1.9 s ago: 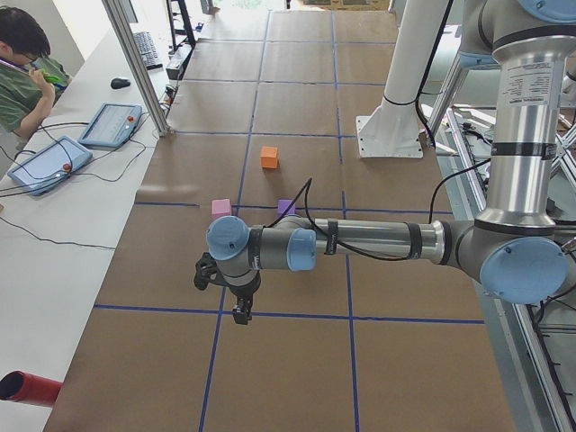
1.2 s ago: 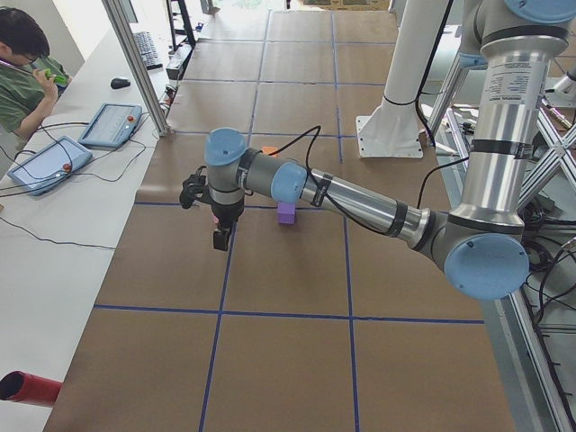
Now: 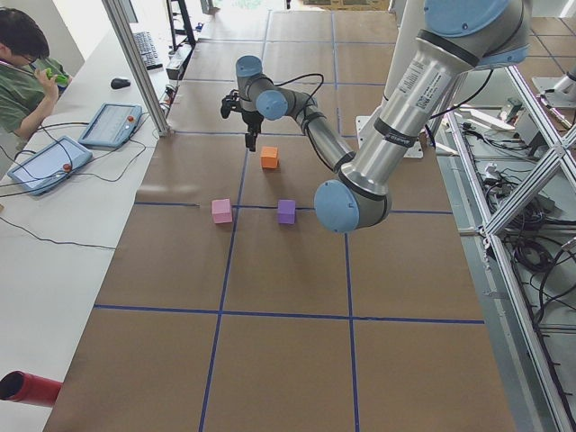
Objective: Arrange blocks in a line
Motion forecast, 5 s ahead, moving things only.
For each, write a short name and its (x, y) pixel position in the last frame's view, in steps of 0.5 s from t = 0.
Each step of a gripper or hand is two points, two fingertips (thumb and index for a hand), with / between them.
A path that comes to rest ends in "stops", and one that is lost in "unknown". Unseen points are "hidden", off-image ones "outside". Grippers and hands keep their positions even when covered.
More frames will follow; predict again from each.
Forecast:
orange block: (269, 158) (269, 158) (269, 158) (269, 158) (269, 158) (267, 158) (261, 161) (257, 167) (257, 183) (257, 199) (258, 204)
black robot gripper: (252, 151)/(249, 147) (256, 154)/(254, 149) (260, 157)/(258, 152) (264, 160)/(262, 154) (267, 162)/(265, 156) (266, 164)/(265, 157) (260, 165)/(259, 159) (256, 171)/(254, 165) (256, 187)/(253, 182) (256, 203)/(252, 198) (256, 208)/(251, 203)

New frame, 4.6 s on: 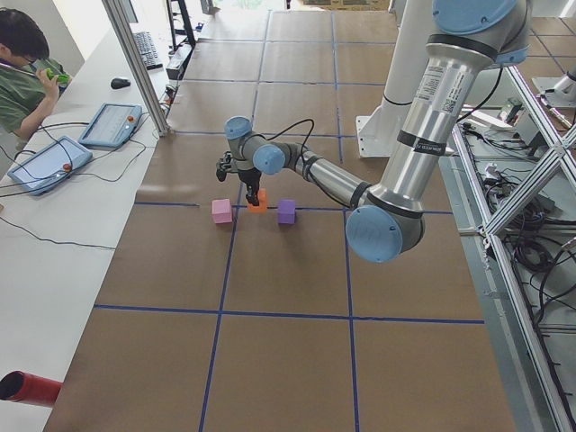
black robot gripper: (256, 205)/(252, 200) (256, 209)/(251, 203) (256, 212)/(251, 207) (255, 214)/(250, 209) (247, 215)/(242, 209) (222, 214)/(216, 208) (202, 217)/(196, 212) (220, 267)/(219, 262) (237, 317)/(242, 311) (241, 331)/(248, 326) (238, 330)/(245, 325)
person's hand: (49, 71)/(39, 70) (49, 71)/(39, 70) (49, 71)/(39, 70) (49, 71)/(39, 70) (50, 71)/(39, 70) (50, 71)/(39, 70) (50, 71)/(40, 70) (50, 72)/(40, 70) (50, 72)/(40, 70) (51, 72)/(46, 72) (51, 73)/(54, 75)

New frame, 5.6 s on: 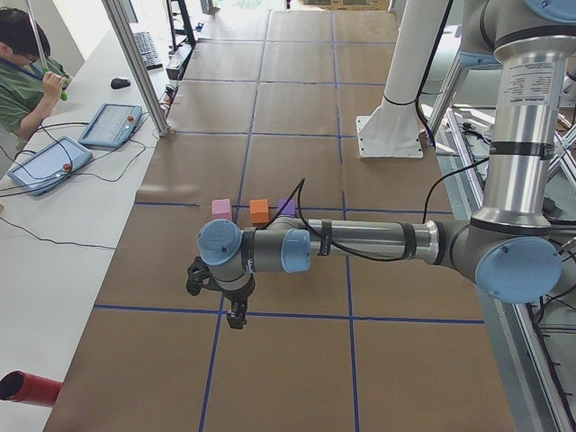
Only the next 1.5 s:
person's hand: (51, 74)/(65, 79) (41, 68)/(51, 70) (30, 65)/(38, 64) (20, 66)/(28, 66)

